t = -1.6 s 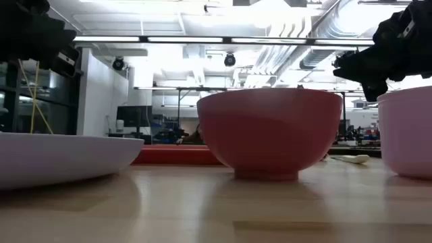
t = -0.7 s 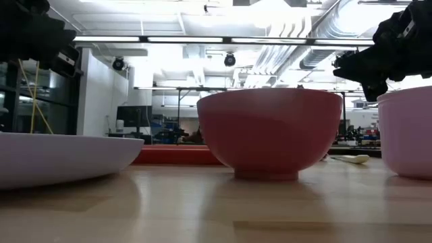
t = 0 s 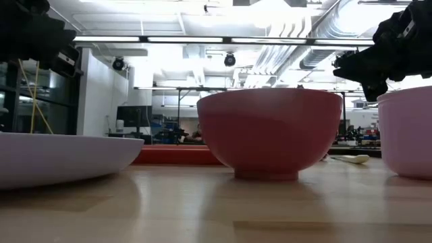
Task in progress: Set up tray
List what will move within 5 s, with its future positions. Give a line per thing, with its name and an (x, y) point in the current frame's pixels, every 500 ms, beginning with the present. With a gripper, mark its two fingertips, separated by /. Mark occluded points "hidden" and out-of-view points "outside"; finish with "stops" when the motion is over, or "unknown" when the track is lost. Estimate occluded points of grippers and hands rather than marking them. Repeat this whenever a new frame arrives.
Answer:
robot's left gripper: (74, 36)/(61, 26) (74, 36)/(61, 26) (74, 36)/(61, 26) (74, 36)/(61, 26) outside outside (98, 16)/(93, 2) (97, 45)/(95, 32) (92, 71)/(92, 59) (93, 73)/(90, 63) (94, 71)/(89, 65)
robot's right gripper: (338, 67)/(336, 73) (338, 67)/(336, 73) (338, 67)/(336, 73) (338, 66)/(336, 72) (334, 52)/(332, 60) outside/(341, 4) (335, 0)/(332, 8) (355, 14)/(351, 22) (406, 14)/(401, 25) (396, 24)/(390, 33) (394, 55)/(385, 61)

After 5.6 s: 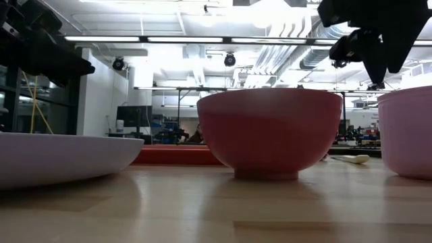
pink mug: (424, 132) (424, 132) (424, 132) (424, 132) (389, 96) (355, 60) (321, 24) (278, 41) (236, 57) (200, 69) (190, 63)
robot's left gripper: (94, 71)/(89, 66) (94, 71)/(89, 66) (94, 71)/(89, 66) (94, 71)/(89, 66) (94, 71)/(89, 66) (94, 71)/(89, 66) (92, 72)/(87, 64) (85, 70)/(78, 60) (70, 57)/(59, 45) (68, 61)/(57, 50) (90, 50)/(84, 39)
robot's right gripper: (394, 74)/(381, 82) (411, 87)/(388, 96) (406, 112)/(384, 117) (398, 115)/(386, 118) (394, 115)/(394, 115) (370, 53)/(370, 53) (312, 24)/(312, 24) (275, 53)/(275, 53) (211, 44)/(211, 44) (202, 57)/(202, 57) (199, 55)/(199, 55)

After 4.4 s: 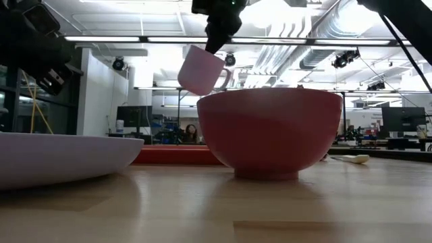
pink mug: (202, 70) (192, 64) (183, 58) (173, 56) (164, 55) (154, 54) (149, 74) (142, 76) (144, 78) (149, 79) (146, 79)
robot's left gripper: (69, 61)/(58, 49) (78, 56)/(69, 45) (104, 29)/(101, 18) (103, 25)/(101, 13) (104, 27)/(102, 16) (104, 30)/(102, 19) (106, 40)/(106, 30) (103, 49)/(106, 41) (112, 25)/(117, 20) (127, 20)/(134, 20) (118, 19)/(124, 20)
robot's right gripper: (205, 59)/(205, 59) (200, 56)/(200, 56) (192, 50)/(192, 50) (174, 46)/(174, 46) (166, 46)/(166, 46) (170, 51)/(170, 51) (163, 66)/(163, 66) (156, 66)/(156, 66) (157, 67)/(157, 67) (161, 65)/(161, 65) (153, 62)/(153, 62)

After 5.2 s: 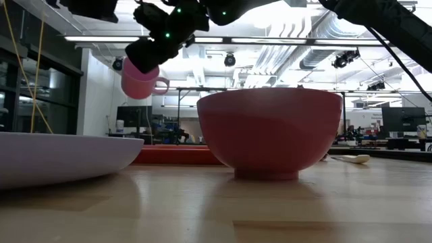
pink mug: (142, 78) (140, 81) (144, 87) (147, 92) (148, 93) (149, 94) (151, 94) (151, 94) (149, 93) (146, 92) (143, 91)
robot's left gripper: (111, 18)/(118, 19) (116, 43)/(121, 43) (130, 61)/(134, 60) (133, 71)/(137, 72) (133, 74)/(133, 74) (133, 75)/(136, 75) (135, 76)/(135, 76) (136, 77)/(136, 77) (132, 76)/(134, 76) (130, 73)/(133, 73) (129, 71)/(135, 71)
robot's right gripper: (150, 61)/(150, 61) (147, 65)/(147, 65) (152, 72)/(152, 72) (154, 73)/(154, 73) (153, 74)/(153, 74) (152, 73)/(152, 73) (153, 72)/(153, 72) (153, 72)/(153, 72) (150, 72)/(150, 72) (149, 71)/(149, 71) (146, 70)/(146, 70)

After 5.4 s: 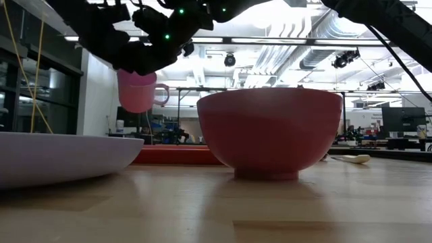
pink mug: (138, 90) (137, 90) (136, 91) (132, 93) (121, 101) (111, 103) (105, 103) (102, 106) (106, 106) (111, 104) (113, 111)
robot's left gripper: (126, 68)/(134, 71) (125, 70)/(133, 73) (128, 71)/(130, 71) (126, 73)/(126, 73) (114, 84)/(114, 84) (104, 84)/(104, 84) (96, 85)/(96, 85) (92, 91)/(92, 91) (96, 90)/(97, 90) (98, 90)/(98, 90) (101, 89)/(101, 89)
robot's right gripper: (145, 69)/(145, 69) (142, 69)/(142, 69) (142, 69)/(142, 69) (138, 67)/(138, 67) (136, 62)/(138, 60) (144, 59)/(147, 55) (163, 69)/(166, 66) (179, 60)/(182, 58) (174, 61)/(178, 60) (168, 67)/(172, 67) (222, 62)/(225, 63)

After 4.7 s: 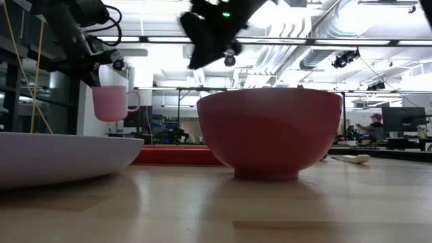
pink mug: (112, 104) (113, 115) (114, 126) (114, 126) (111, 129) (111, 130) (111, 131) (111, 135) stops
robot's left gripper: (100, 90)/(100, 90) (102, 94)/(102, 94) (102, 112)/(103, 112) (100, 111)/(100, 111) (96, 116)/(96, 116) (96, 118)/(96, 118) (97, 118)/(97, 118) (96, 123)/(96, 123) stops
robot's right gripper: (190, 66)/(194, 66) (236, 60)/(239, 62) (245, 59)/(247, 60) stops

